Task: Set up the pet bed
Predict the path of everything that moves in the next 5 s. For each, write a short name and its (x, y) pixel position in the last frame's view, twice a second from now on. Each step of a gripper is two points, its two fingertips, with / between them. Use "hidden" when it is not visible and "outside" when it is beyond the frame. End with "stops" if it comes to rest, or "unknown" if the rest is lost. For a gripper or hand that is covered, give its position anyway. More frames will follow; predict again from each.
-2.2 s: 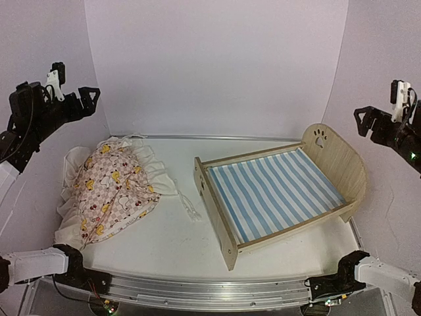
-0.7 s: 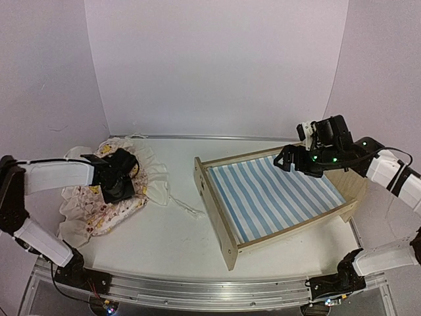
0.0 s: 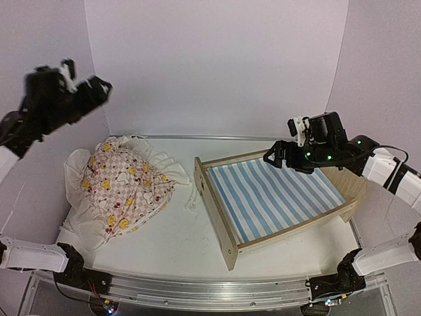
pink checkered duck-print mattress with white ruffles: (120, 188) (120, 188) (113, 165) (99, 119) (115, 165) (124, 140) (139, 159) (159, 157) (179, 179) (194, 196) (189, 196)
robot's left gripper: (92, 101)/(112, 87) (101, 174)/(125, 168) (113, 155)/(113, 155) (75, 63)/(75, 63) (106, 120)/(106, 119) (92, 101)/(92, 101) (118, 80)/(118, 80) (156, 80)/(156, 80) (193, 85)/(193, 85) (225, 150)/(225, 150) (221, 147)/(221, 147)
robot's right gripper: (264, 158)/(287, 163) (269, 156)/(291, 161) (270, 157)/(293, 162) (267, 161)/(290, 166) (267, 159)/(289, 164) (266, 158)/(288, 163) (264, 158)/(286, 162) (253, 132)/(272, 135) (263, 132)/(282, 137) (253, 166)/(272, 161) (203, 169)/(219, 157)

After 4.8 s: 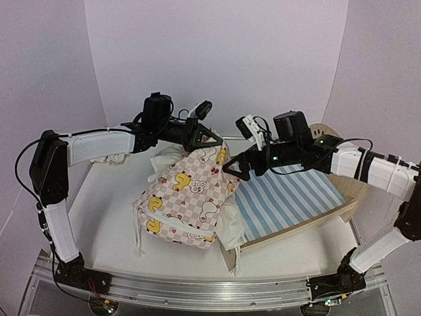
pink checkered duck-print mattress with white ruffles: (191, 195) (185, 198) (235, 150) (272, 147) (279, 163) (274, 183) (275, 184) (279, 183) (290, 185) (291, 160) (288, 180)
robot's left gripper: (222, 143)/(222, 143) (216, 144)/(217, 143) (152, 101)/(160, 95) (152, 122)/(166, 116) (154, 133)/(167, 127) (198, 174)/(216, 174) (217, 167)/(234, 169) (232, 175)/(233, 175) (232, 134)/(232, 134) (246, 135)/(246, 135) (237, 166)/(237, 166)
robot's right gripper: (223, 169)/(239, 158) (192, 169)/(197, 166) (248, 108)/(248, 108) (298, 96)/(299, 96) (265, 131)/(279, 137) (306, 140)/(333, 146) (310, 182)/(328, 187) (335, 160)/(335, 160) (385, 137)/(385, 137) (371, 127)/(372, 127) (368, 151)/(369, 151)

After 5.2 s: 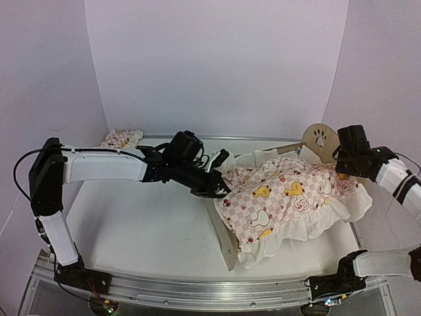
pink checkered duck-print mattress with white ruffles: (287, 201) (286, 200) (286, 200) (286, 200) (291, 197) (288, 198) (287, 197) (288, 196) (289, 192) (284, 190) (267, 205)
robot's left gripper: (231, 195)/(231, 195) (238, 171)/(239, 171) (237, 172)/(238, 172) (237, 172)/(237, 172) (236, 172)/(240, 172) (192, 161)/(214, 164) (182, 171)/(200, 175) (201, 174)/(202, 175) (187, 141)/(187, 141) (194, 128)/(195, 128) (185, 133)/(185, 133)
robot's right gripper: (353, 163)/(353, 163) (342, 163)/(360, 164) (243, 167)/(268, 161) (225, 211)/(256, 198) (265, 203)/(266, 202) (261, 218)/(261, 217) (264, 209)/(265, 209) (267, 211)/(267, 210) (286, 206)/(286, 206) (284, 206)/(284, 206) (251, 224)/(265, 213)

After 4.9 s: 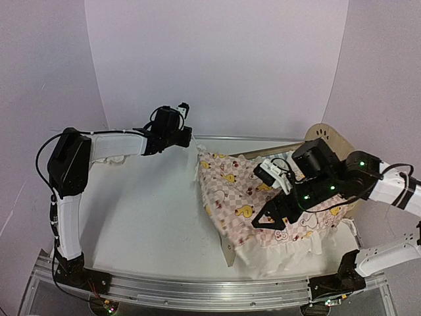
pink checkered duck-print mattress with white ruffles: (268, 205) (264, 207) (264, 207) (264, 207) (271, 200) (277, 193) (275, 193) (272, 195) (272, 197) stops
robot's left gripper: (186, 133)/(186, 133) (182, 136)/(182, 136) (185, 137)/(185, 137) (185, 135)/(185, 135) (186, 130)/(186, 130) (188, 127)/(189, 127) (189, 133)/(189, 133) (182, 135)/(187, 135) (146, 138)/(171, 139) (188, 183)/(208, 182) (191, 190)/(212, 191)
robot's right gripper: (254, 224)/(266, 214) (300, 147)/(326, 155) (291, 154)/(314, 161) (302, 165)/(302, 165) (330, 120)/(330, 120) (319, 109)/(319, 109) (304, 104)/(304, 104) (292, 105)/(307, 103) (264, 147)/(285, 146) (267, 190)/(281, 191) (236, 225)/(260, 203)

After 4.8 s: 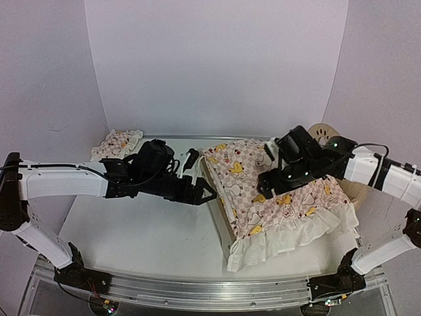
pink checkered duck-print mattress with white ruffles: (275, 197) (275, 196) (275, 194) (276, 187) (276, 184) (276, 184) (278, 182) (280, 184) (278, 184) stops
robot's left gripper: (195, 194)/(215, 195) (186, 192)/(206, 192) (193, 197)/(212, 196) (206, 207)/(223, 212) (250, 219)/(258, 229) (266, 237)/(270, 245) (271, 243)/(272, 243) (281, 249)/(281, 249) (264, 214)/(264, 214) (242, 204)/(242, 204) (238, 216)/(239, 217)
robot's right gripper: (259, 190)/(283, 182) (233, 261)/(252, 231) (259, 244)/(266, 235) (283, 209)/(284, 209) (289, 194)/(289, 194) (284, 194)/(284, 194) (285, 186)/(285, 185) (284, 185)/(285, 185) (284, 185)/(285, 185) (280, 187)/(280, 186) (274, 191)/(274, 190)

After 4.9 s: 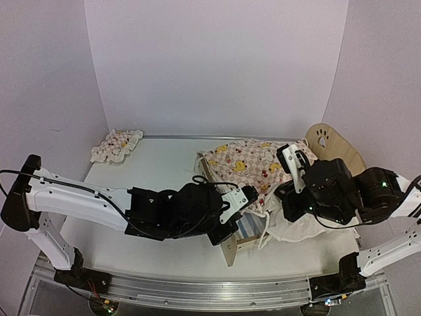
wooden pet bed with blue striped base: (282, 192) (282, 192) (282, 192) (282, 192) (282, 192) (282, 192) (280, 187) (279, 184) stops
robot's left gripper: (239, 216)/(239, 217) (234, 218)/(239, 226) (204, 204)/(217, 220) (201, 209)/(218, 218) (199, 203)/(217, 196) (195, 203)/(212, 196) (181, 202)/(197, 195) (171, 208)/(187, 203) (182, 206)/(197, 205) (201, 206)/(216, 206) (199, 202)/(213, 202)
robot's right gripper: (275, 190)/(275, 190) (266, 191)/(266, 191) (252, 196)/(252, 196) (253, 190)/(253, 190) (231, 223)/(247, 215) (245, 247)/(264, 221) (236, 238)/(248, 216) (218, 204)/(235, 185) (223, 211)/(247, 190) (233, 240)/(248, 220) (228, 262)/(239, 251)

